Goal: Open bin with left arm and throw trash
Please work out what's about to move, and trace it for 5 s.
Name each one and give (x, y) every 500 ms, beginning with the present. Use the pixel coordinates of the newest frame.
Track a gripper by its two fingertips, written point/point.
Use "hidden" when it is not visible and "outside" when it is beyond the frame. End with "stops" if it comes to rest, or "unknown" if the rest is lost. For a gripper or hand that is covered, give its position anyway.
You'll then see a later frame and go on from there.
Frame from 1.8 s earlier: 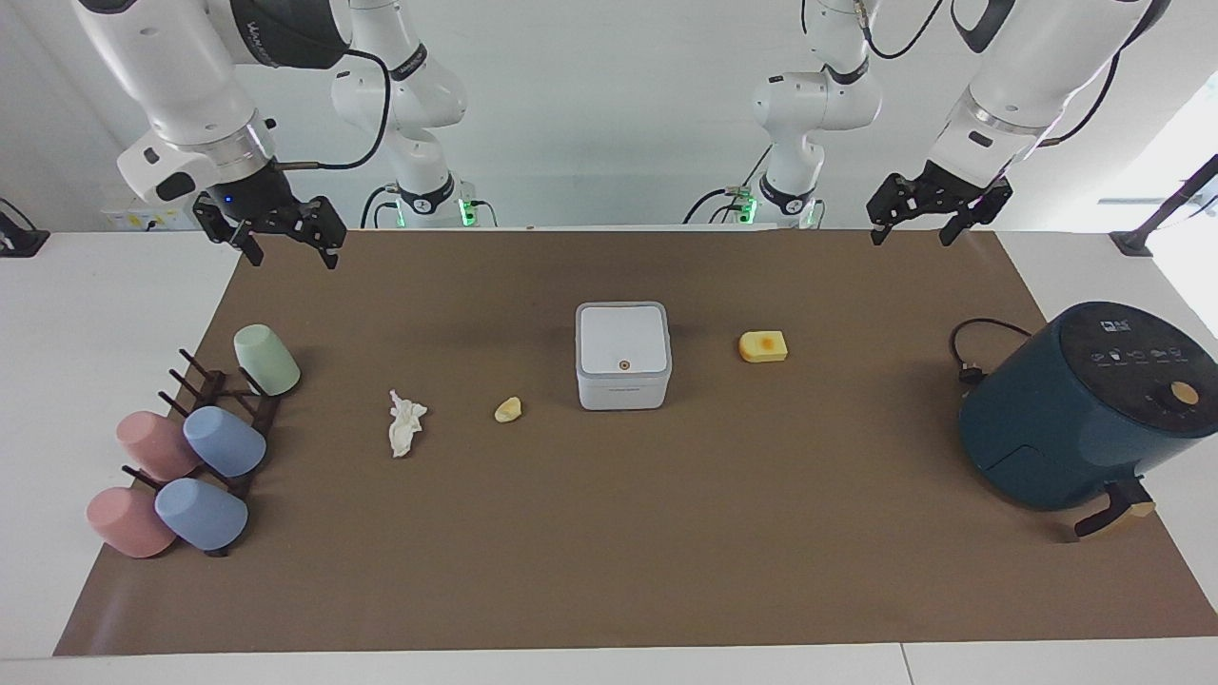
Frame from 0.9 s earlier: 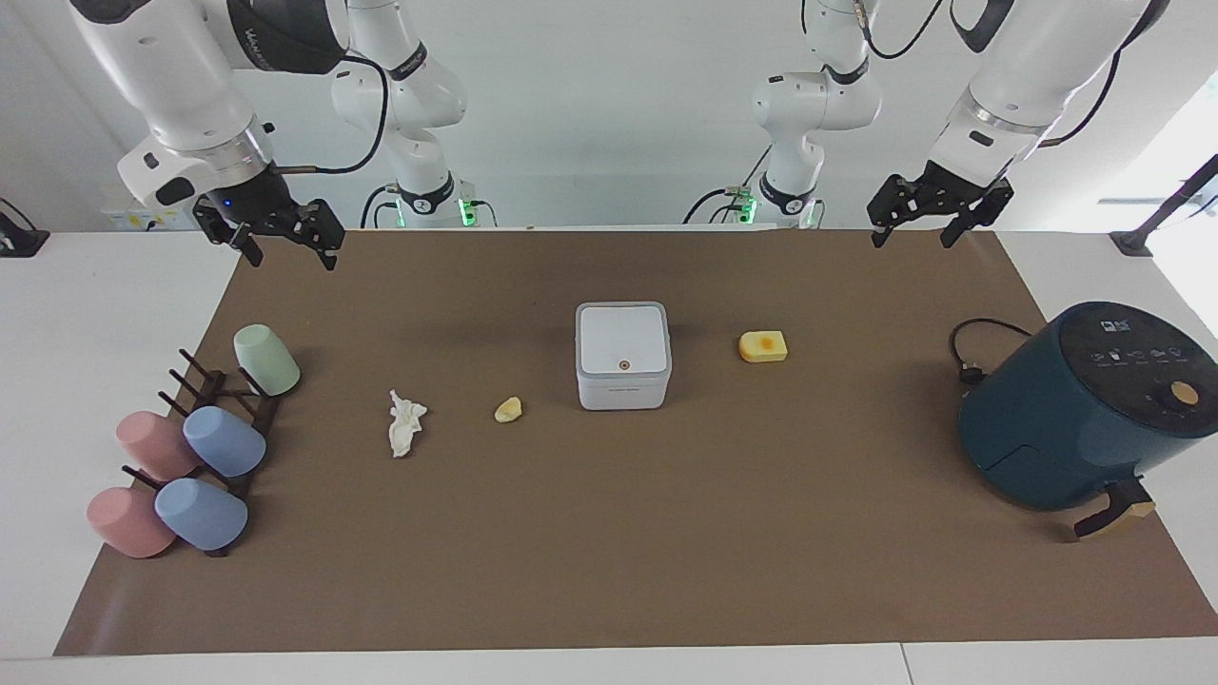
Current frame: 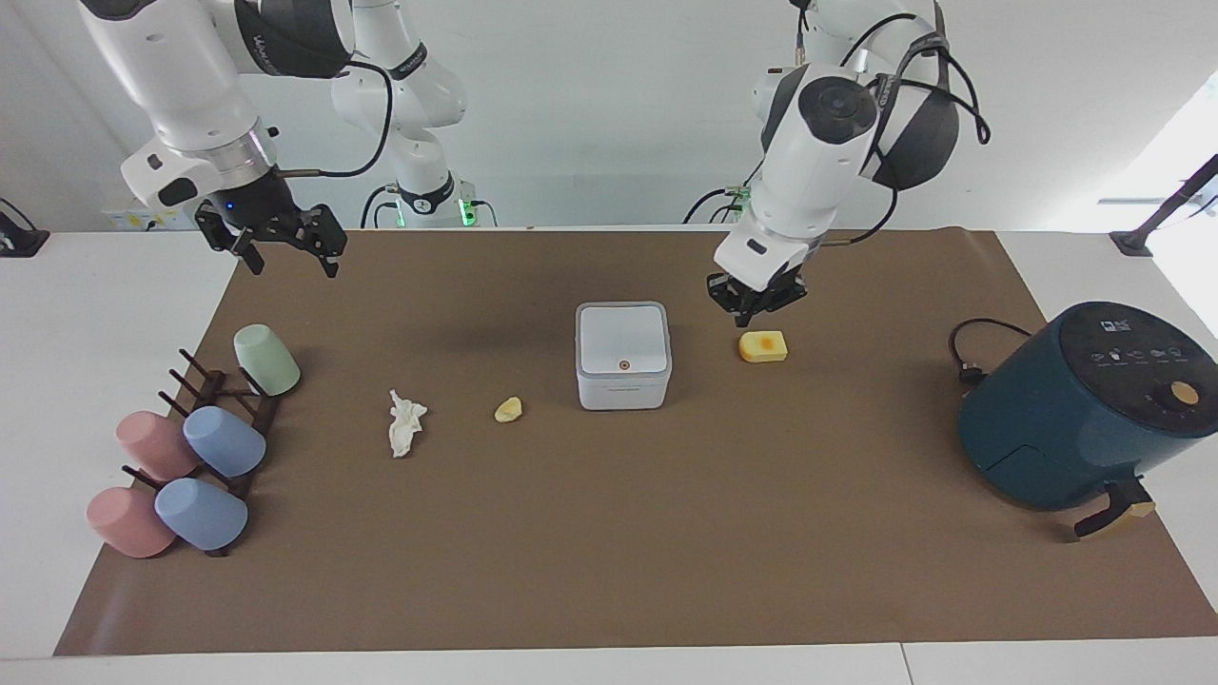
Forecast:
crumpled white tissue: (403, 424) (403, 424) (403, 424) (403, 424) (402, 427) (387, 406) (370, 380) (359, 360) (342, 333) (392, 317) (512, 318)
robot's left gripper: (739, 325)/(740, 325) (657, 361)/(657, 361) (636, 370)/(637, 370) (632, 372)/(632, 373) (629, 371)/(629, 371) (627, 371)/(628, 371) (625, 371)/(625, 371) (625, 371)/(625, 371) (630, 347)/(630, 347) (672, 317)/(673, 317) (768, 285)/(769, 285)
robot's right gripper: (262, 271)/(331, 274) (294, 335)/(357, 337) (340, 390)/(398, 388) (358, 418)/(413, 416) (386, 435)/(417, 433) (387, 426)/(391, 426) (368, 377)/(373, 377) (353, 344)/(358, 344) (340, 321)/(345, 321) (390, 305)/(395, 305) (511, 316)/(516, 316)

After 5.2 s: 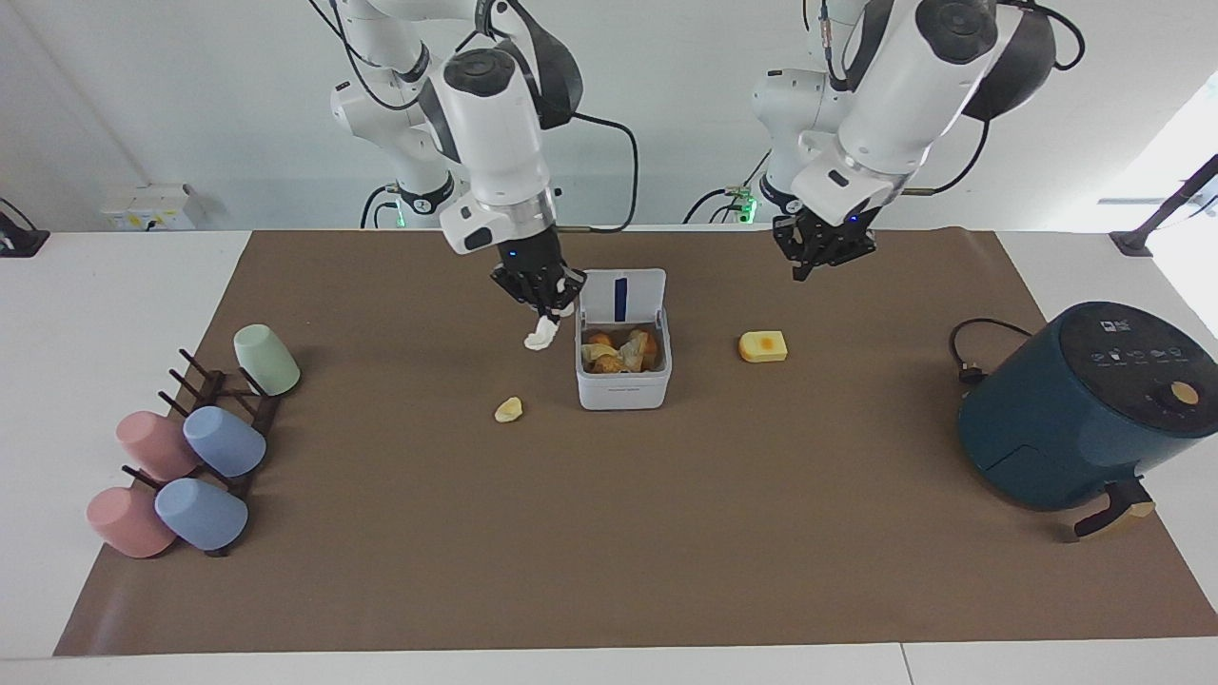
crumpled white tissue: (548, 325) (605, 345) (625, 349) stops
robot's left gripper: (803, 275)/(803, 275) (881, 250)/(906, 254) (866, 262)/(930, 269) (818, 319)/(874, 327) (753, 346)/(803, 353) (747, 354)/(794, 349) (760, 369)/(785, 338) (765, 378)/(772, 340) (767, 371)/(769, 354) (768, 364)/(768, 362) (773, 361)/(774, 359)
robot's right gripper: (551, 323)/(556, 324) (614, 342)/(618, 342) (609, 340)/(635, 345) (560, 327)/(611, 341) (451, 337)/(509, 344) (416, 339)/(477, 342) (441, 389)/(496, 391) (474, 424)/(524, 426) (491, 418)/(539, 418) (503, 410)/(520, 411) (492, 406)/(496, 406)

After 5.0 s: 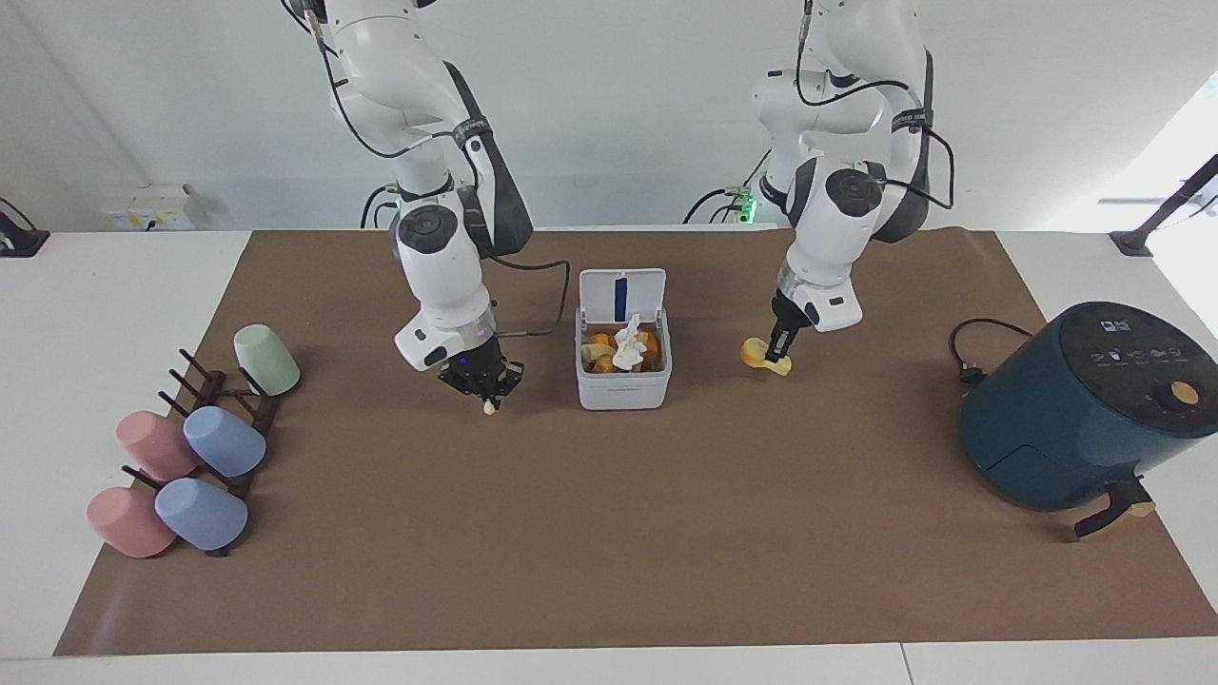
small pale yellow scrap: (489, 403) (491, 386) (515, 365) (542, 354) (540, 354) (543, 353) (561, 346) (596, 333) (627, 325) (630, 322) hidden
yellow sponge-like piece: (765, 356) (770, 354) (737, 354) (635, 351) (629, 348) stops
robot's left gripper: (774, 361)/(774, 359) (781, 354)/(782, 352) (749, 359)/(750, 357) (636, 357)/(639, 357) (634, 353)/(636, 352) (623, 347)/(658, 338) (636, 338)/(683, 325) (768, 309)/(821, 303) (846, 256)/(910, 257) (854, 238)/(921, 241) (855, 263)/(920, 265)
robot's right gripper: (491, 405)/(495, 405) (507, 379)/(511, 379) (518, 369)/(522, 369) (545, 357)/(550, 358) (545, 358)/(549, 358) (546, 357)/(550, 357) (565, 348)/(569, 349) (608, 331)/(612, 332) (631, 328)/(634, 329) (616, 320)/(646, 326) (605, 314)/(653, 324)

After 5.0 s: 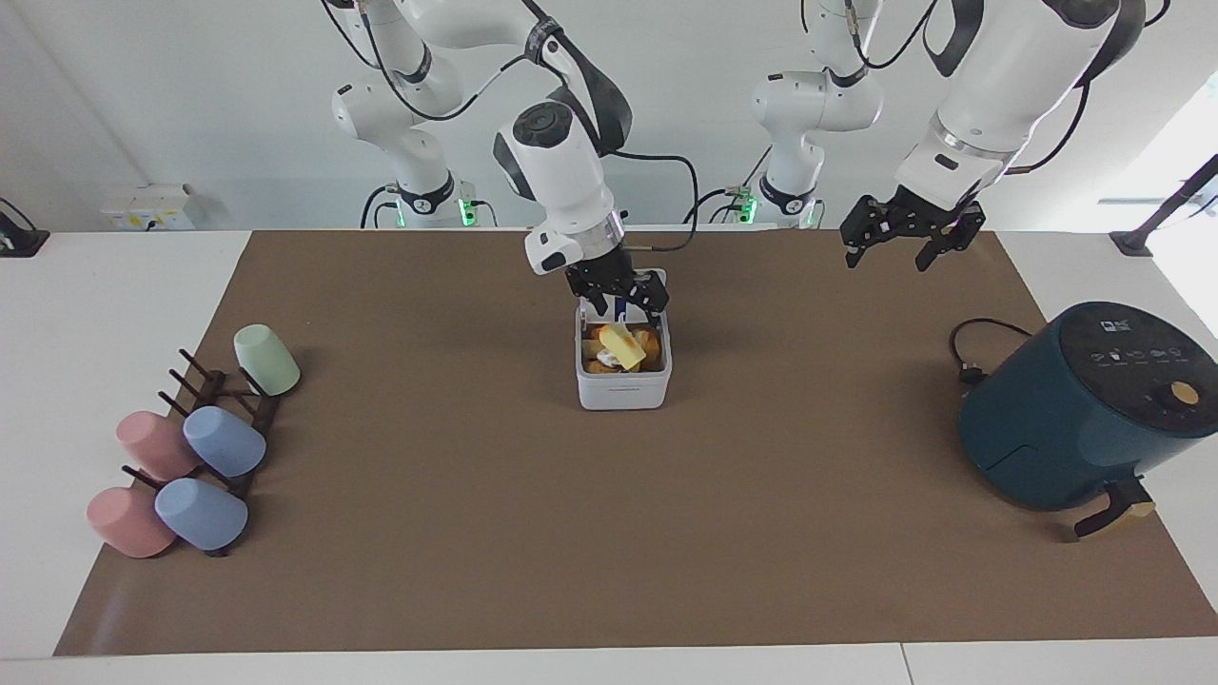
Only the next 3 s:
robot's right gripper: (606, 314)/(654, 323) (548, 335)/(601, 340) (429, 324)/(486, 328) (362, 314)/(422, 321) (311, 300)/(376, 302) (295, 276)/(362, 278) (291, 273)/(359, 276)

